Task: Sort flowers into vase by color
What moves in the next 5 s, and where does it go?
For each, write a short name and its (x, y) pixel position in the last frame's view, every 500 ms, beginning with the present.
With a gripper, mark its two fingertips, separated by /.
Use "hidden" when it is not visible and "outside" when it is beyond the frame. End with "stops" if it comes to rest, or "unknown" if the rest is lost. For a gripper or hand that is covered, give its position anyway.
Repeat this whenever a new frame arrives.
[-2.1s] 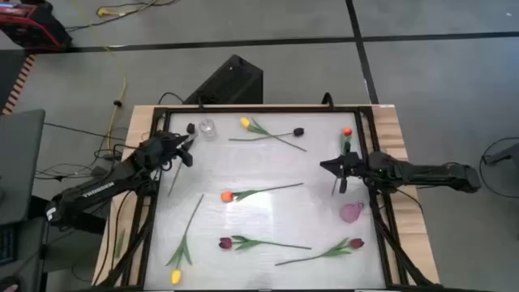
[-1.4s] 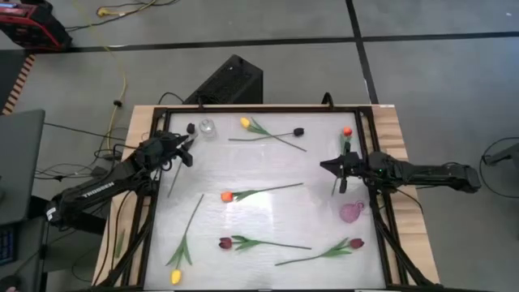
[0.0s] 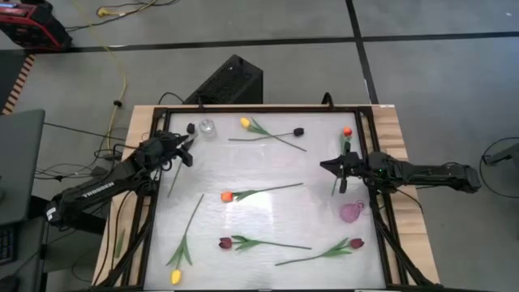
robot's left gripper: (190, 137)/(194, 141) (190, 137)/(194, 141) (191, 138)/(195, 141) (201, 138)/(203, 141) (207, 145)/(207, 151) (229, 145)/(231, 151) (255, 138)/(256, 144) (260, 135)/(261, 141) (252, 132)/(252, 139) (240, 118)/(242, 126) (228, 122)/(230, 131)
robot's right gripper: (320, 165)/(320, 163) (320, 165)/(320, 163) (320, 161)/(320, 159) (326, 140)/(327, 138) (306, 139)/(307, 137) (288, 155)/(289, 152) (279, 151)/(281, 143) (286, 147)/(289, 138) (281, 149)/(283, 141) (266, 144)/(266, 136) (265, 140)/(264, 133)

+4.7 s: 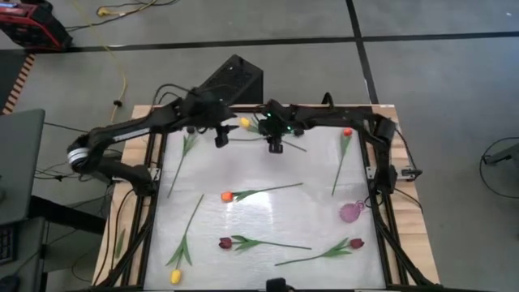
black tulip without leaves: (271, 136) (271, 136) (272, 136) (273, 135) (274, 135) (285, 139) (299, 158) (311, 203) (327, 238) (360, 253) (362, 239)
robot's left gripper: (236, 117)/(238, 126) (226, 123)/(228, 132) (226, 122)/(229, 131) (226, 123)/(229, 131) (226, 123)/(228, 132) (226, 133)/(228, 142) (228, 151)/(229, 160) (226, 164)/(228, 173) (229, 178)/(231, 188) (229, 176)/(230, 187) (235, 166)/(236, 177)
robot's right gripper: (263, 140)/(263, 132) (263, 139)/(262, 131) (268, 142)/(267, 135) (274, 141)/(274, 137) (276, 134)/(276, 134) (288, 137)/(288, 137) (302, 153)/(302, 153) (314, 206)/(314, 206) (335, 229)/(335, 229) (362, 253)/(362, 253) (362, 239)/(362, 239)

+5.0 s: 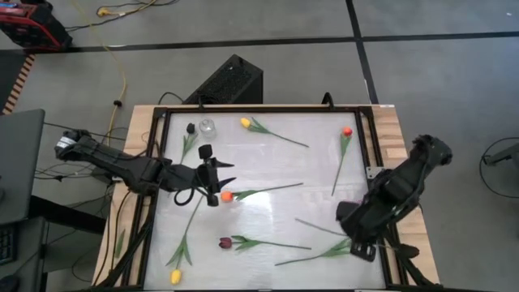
black tulip without leaves: (362, 239) (400, 246) (424, 238) (425, 231) (418, 226) (416, 225) (415, 225) (410, 221) (399, 215) (389, 211) (363, 207)
pink glass vase: (351, 212) (351, 212) (351, 212) (351, 212) (351, 212) (351, 212) (351, 212) (351, 212) (351, 212) (347, 210) (339, 207)
robot's left gripper: (235, 166)/(236, 177) (240, 158)/(241, 169) (235, 153)/(236, 164) (234, 153)/(235, 164) (232, 154)/(233, 165) stops
robot's right gripper: (362, 239)/(362, 239) (392, 244)/(392, 244) (422, 235)/(422, 235) (408, 230)/(409, 230) (405, 225)/(406, 225) (407, 226)/(407, 226) (406, 226)/(406, 226) (403, 224)/(404, 224) (389, 217)/(389, 217) (377, 213)/(377, 213) (363, 202)/(367, 203)

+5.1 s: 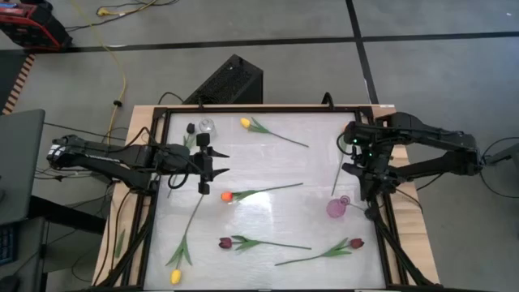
black tulip with leaves: (183, 155) (183, 155) (183, 155) (183, 155) (183, 155) (183, 153) (192, 150) (204, 147) (219, 145) (238, 143) (248, 141)
robot's left gripper: (229, 157)/(230, 168) (226, 159)/(226, 170) (210, 147)/(215, 156) (187, 142)/(193, 148) (180, 154)/(186, 158) (186, 159)/(186, 159) (183, 134)/(183, 134) (206, 132)/(206, 132) (224, 152)/(224, 152) (244, 153)/(244, 153) (246, 154)/(246, 155)
robot's right gripper: (362, 201)/(367, 202) (329, 173)/(332, 173) (281, 153)/(282, 149) (274, 168)/(274, 163) (277, 169)/(277, 164) (276, 170)/(275, 165) (275, 180)/(274, 174) (257, 175)/(256, 169) (241, 161)/(240, 155) (241, 164)/(240, 157) (244, 162)/(244, 161)

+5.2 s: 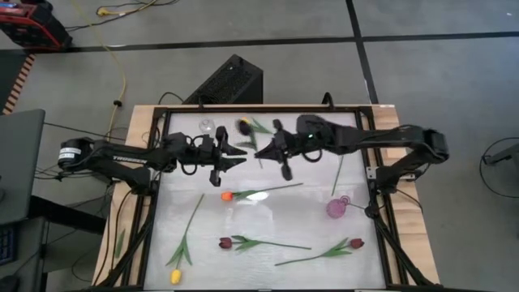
black tulip with leaves: (251, 140) (310, 139) (340, 141) (339, 154) (334, 162) (335, 170) (337, 177) (338, 182) stops
robot's left gripper: (247, 153)/(246, 159) (245, 163)/(244, 172) (245, 163)/(244, 172) (244, 159)/(244, 168) (244, 160)/(244, 169) (244, 160)/(244, 169) (244, 160)/(244, 169) (246, 172)/(244, 181) (251, 221)/(246, 230) (255, 235)/(251, 244) (257, 235)/(253, 244)
robot's right gripper: (255, 157)/(255, 157) (317, 148)/(317, 148) (337, 161)/(337, 161) (340, 174)/(340, 174) (335, 181)/(335, 180) (337, 189)/(337, 185) (346, 189)/(346, 180) (352, 185)/(349, 177) (320, 225)/(316, 215) (305, 269)/(301, 258) (288, 282)/(286, 270)

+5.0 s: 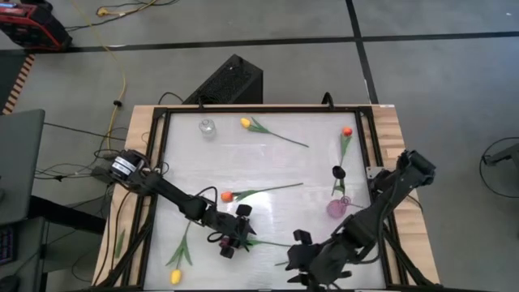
dark red tulip: (258, 243) (258, 243) (258, 243) (258, 243) (259, 243) (261, 234) (297, 200) (335, 166) (343, 154) (350, 141) (345, 148)
robot's left gripper: (257, 235)/(253, 244) (257, 228)/(254, 238) (240, 215)/(237, 224) (224, 210)/(221, 219) (223, 209)/(221, 219) (222, 213)/(219, 223) (221, 214)/(218, 224) (226, 194)/(225, 205) (236, 164)/(237, 175) (246, 166)/(246, 177) (246, 167)/(246, 177)
robot's right gripper: (288, 282)/(286, 270) (270, 261)/(270, 251) (261, 245)/(263, 236) (263, 245)/(264, 236) (268, 245)/(268, 241) (266, 235)/(266, 235) (322, 188)/(322, 188) (339, 167)/(339, 167) (355, 148)/(355, 148) (351, 145)/(351, 145) (344, 160)/(344, 160)

